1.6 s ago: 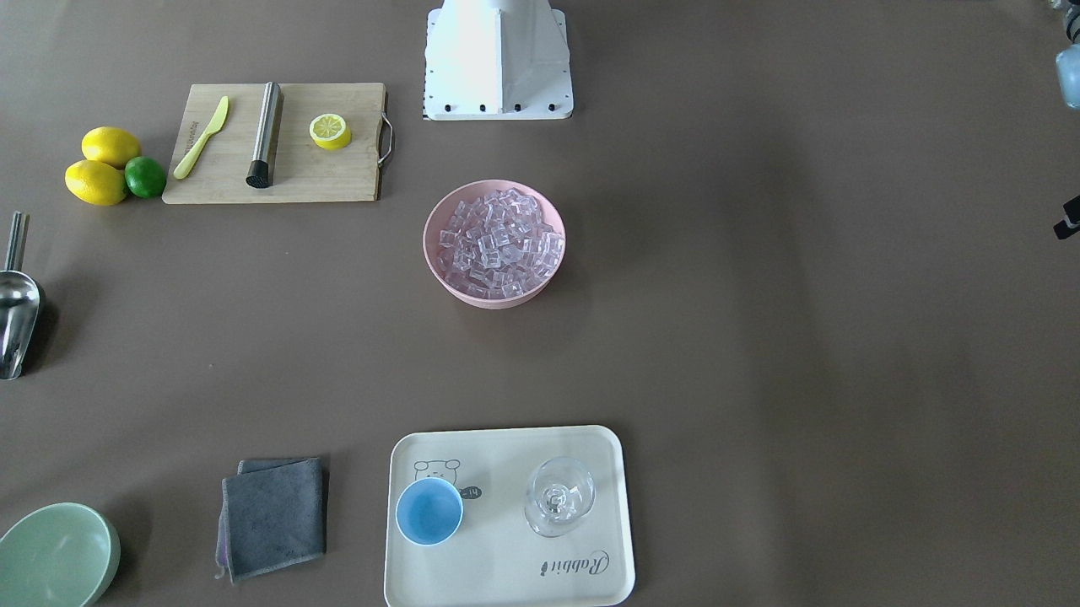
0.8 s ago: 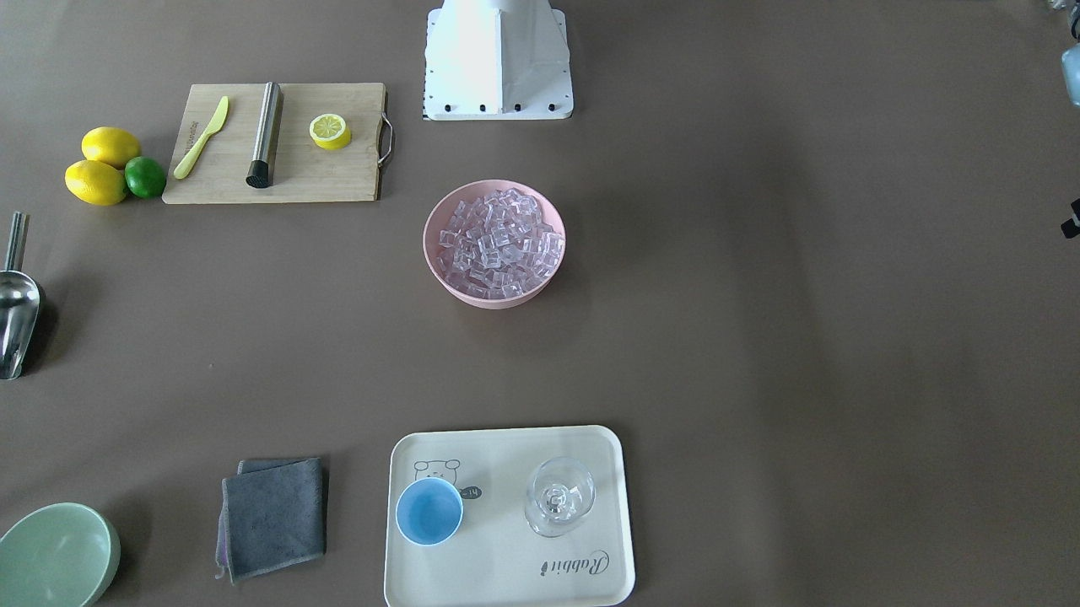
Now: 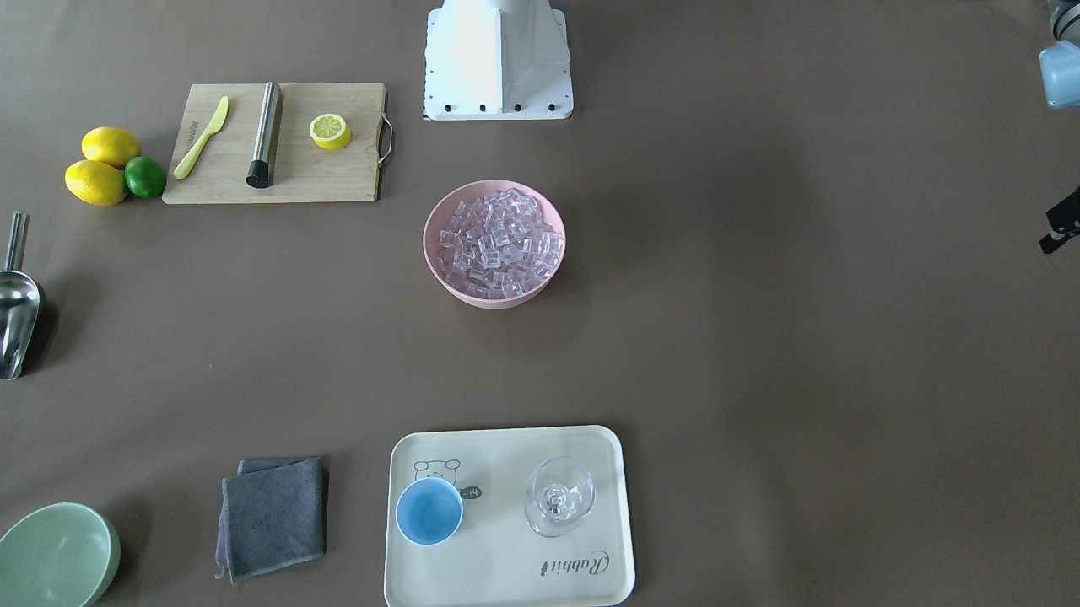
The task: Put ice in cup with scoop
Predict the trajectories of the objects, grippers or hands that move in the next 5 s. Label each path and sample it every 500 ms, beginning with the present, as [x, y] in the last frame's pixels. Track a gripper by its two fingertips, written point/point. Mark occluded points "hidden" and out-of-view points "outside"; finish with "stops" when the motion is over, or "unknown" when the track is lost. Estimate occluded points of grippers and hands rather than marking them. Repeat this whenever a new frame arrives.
robot's left gripper: outside/[1048, 245] [1047, 270]/[978, 247] [955, 306]/[893, 266] [846, 306]/[800, 256] [773, 297]/[743, 242] [688, 278]/[674, 225] [622, 291]/[623, 241] [608, 292]/[610, 240] [582, 282]/[584, 230] [566, 278]/[567, 228] [566, 280]/[566, 230]
robot's right gripper: outside outside outside outside outside outside [6, 243]/outside [44, 243]/outside [44, 234]/outside [40, 234]/outside [44, 237]/[6, 239]

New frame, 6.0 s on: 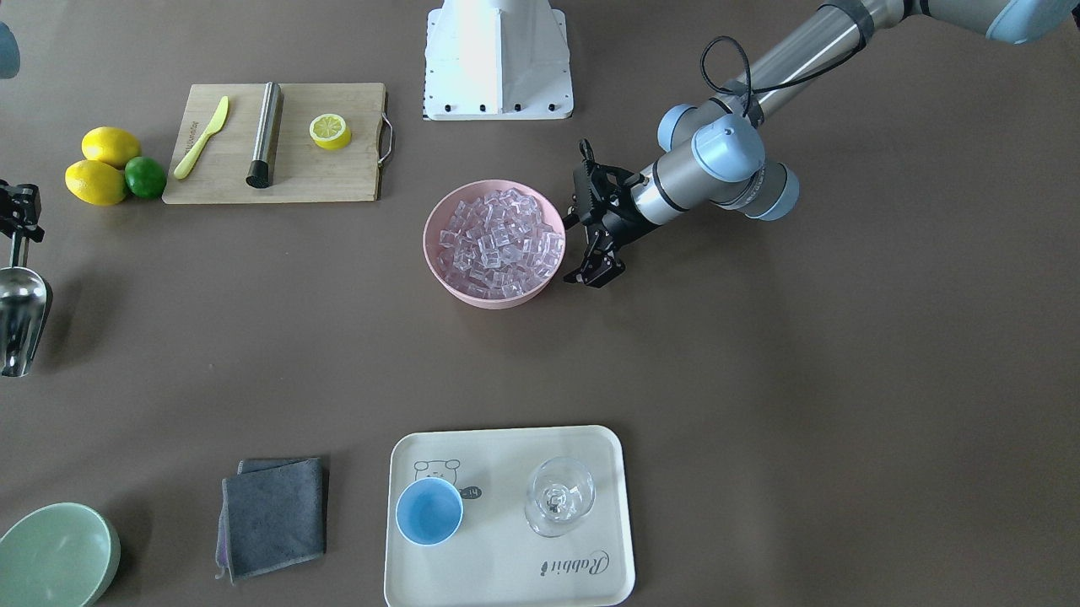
metal scoop: [20, 307] [65, 297] [110, 287] [169, 268] [254, 232] [338, 196] [393, 182] [404, 198] [415, 214] [428, 228] [440, 234]
robot's right gripper: [41, 237]/[27, 238] [56, 229]/[41, 233] [88, 217]/[73, 224] [157, 210]/[143, 219] [261, 181]/[251, 193] [281, 155]/[275, 167] [289, 135]/[285, 148] [315, 144]/[312, 157] [332, 165]/[329, 178] [349, 172]/[348, 185] [370, 185]/[370, 197]

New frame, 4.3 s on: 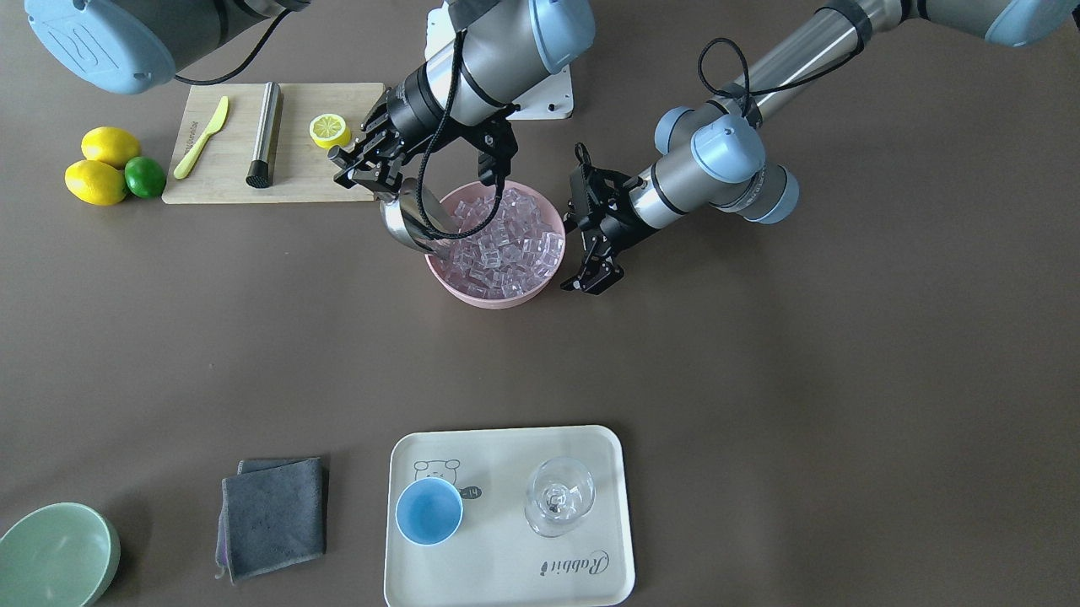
metal scoop: [420, 223] [436, 234] [444, 234] [452, 233] [455, 235] [454, 238] [453, 241] [450, 242] [445, 240] [439, 240] [434, 241]
pink bowl of ice: [493, 243] [493, 243] [489, 243] [486, 243] [481, 244] [476, 245] stops
clear ice cube: hidden hidden hidden [569, 314] [570, 318] [571, 325] [573, 333] stops
clear ice cube: hidden hidden hidden hidden hidden hidden [538, 255] [573, 287] [600, 312] stops
robot's left gripper: [562, 288]/[555, 238] [562, 289]/[554, 239] [562, 290]/[554, 240] [557, 291]/[549, 241] [554, 291]/[546, 241] [553, 291]/[546, 241] [541, 293]/[534, 242] stops
robot's right gripper: [342, 169]/[340, 182] [360, 177]/[359, 190] [378, 191]/[377, 203] [376, 209]/[376, 221] [358, 211]/[358, 222] [362, 214]/[360, 225] [365, 224]/[362, 235] [364, 227]/[361, 238] [357, 225]/[354, 236] [353, 224]/[349, 236] [347, 225]/[343, 237]

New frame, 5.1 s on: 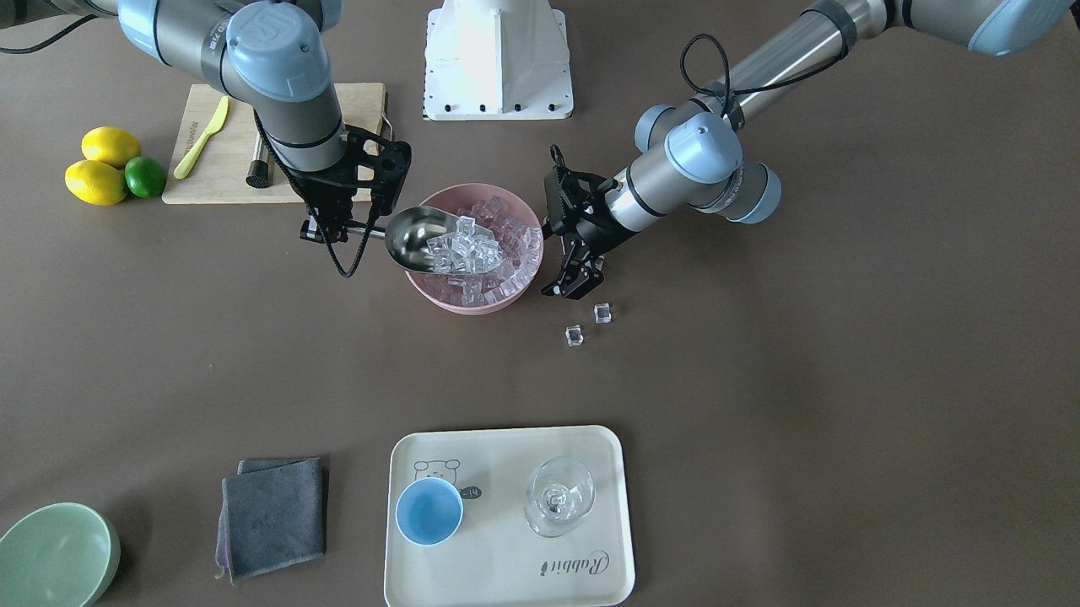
metal scoop: [434, 241] [380, 270] [326, 298] [213, 358] [92, 422] [91, 458] [143, 475] [213, 477] [275, 474] [332, 464] [347, 456]
clear ice cube: hidden hidden [393, 329] [382, 335] [370, 342] stops
clear ice cube: hidden hidden [378, 337] [377, 405] [376, 482] [376, 502] [376, 502] [376, 502] hidden hidden hidden
robot's left gripper: [543, 294]/[535, 243] [553, 294]/[545, 243] [568, 286]/[562, 235] [595, 273]/[586, 219] [686, 269]/[660, 214] [847, 285]/[791, 245] [1022, 299]/[948, 280] outside outside outside outside
robot's right gripper: [347, 225]/[342, 237] [332, 225]/[327, 238] [253, 255]/[244, 268] [128, 301]/[114, 313] [42, 350]/[26, 361] [45, 374]/[28, 386] [113, 383]/[96, 396] [174, 382]/[157, 394] [243, 384]/[227, 395] [273, 371]/[257, 382] [276, 357]/[262, 369]

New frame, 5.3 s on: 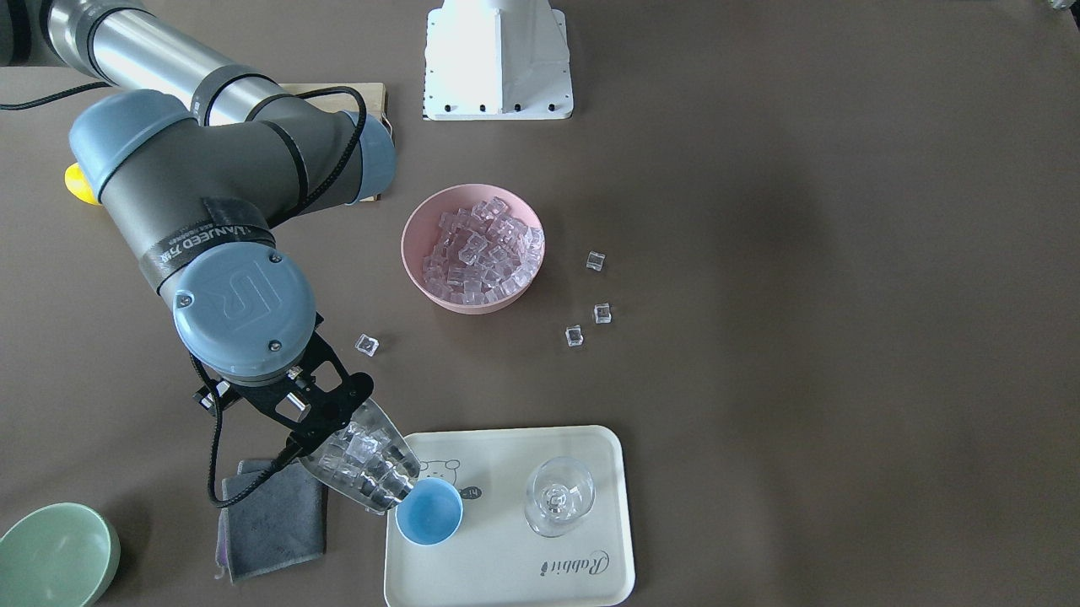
metal scoop: [356, 452] [357, 457] [357, 462] [358, 467] [358, 470] [358, 472] [353, 469] [318, 434] [284, 400] hidden hidden
robot's right gripper: [275, 358]/[261, 371] [272, 362]/[258, 375] [267, 362]/[254, 376] [268, 367]/[254, 380] [269, 367]/[255, 381] [265, 371]/[251, 385] [262, 375]/[249, 390] [262, 375]/[248, 390] [224, 327]/[210, 341] [103, 252]/[83, 259] [2, 226]/outside

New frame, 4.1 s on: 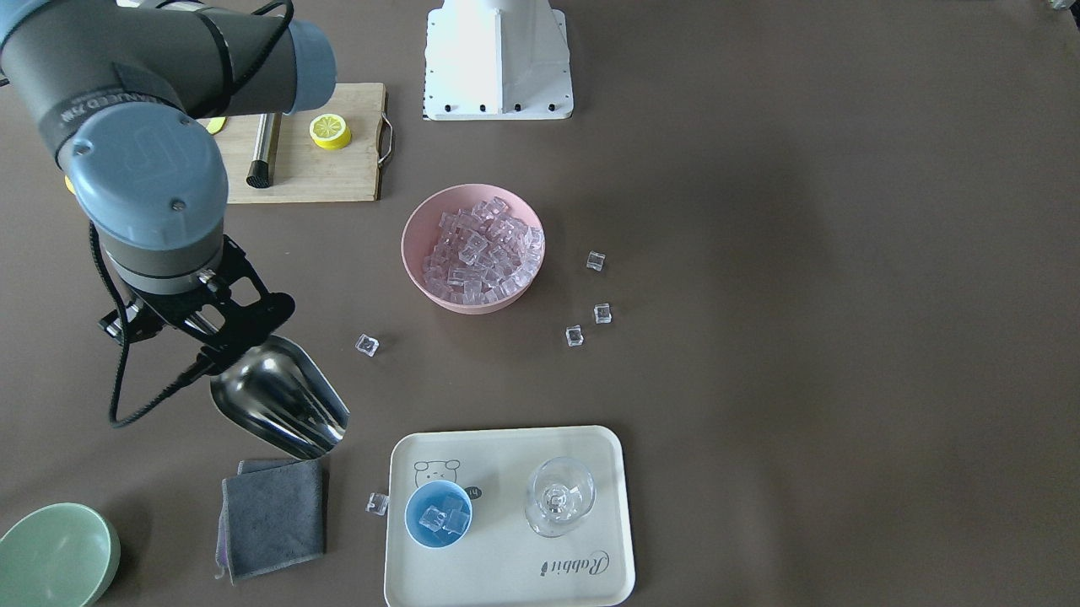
robot's left gripper: outside outside outside outside outside outside outside/[1073, 267] outside/[1061, 267] outside/[1050, 265] stops
robot's right gripper: [198, 310]/[183, 322] [71, 242]/[51, 247] outside outside outside outside outside outside outside outside outside

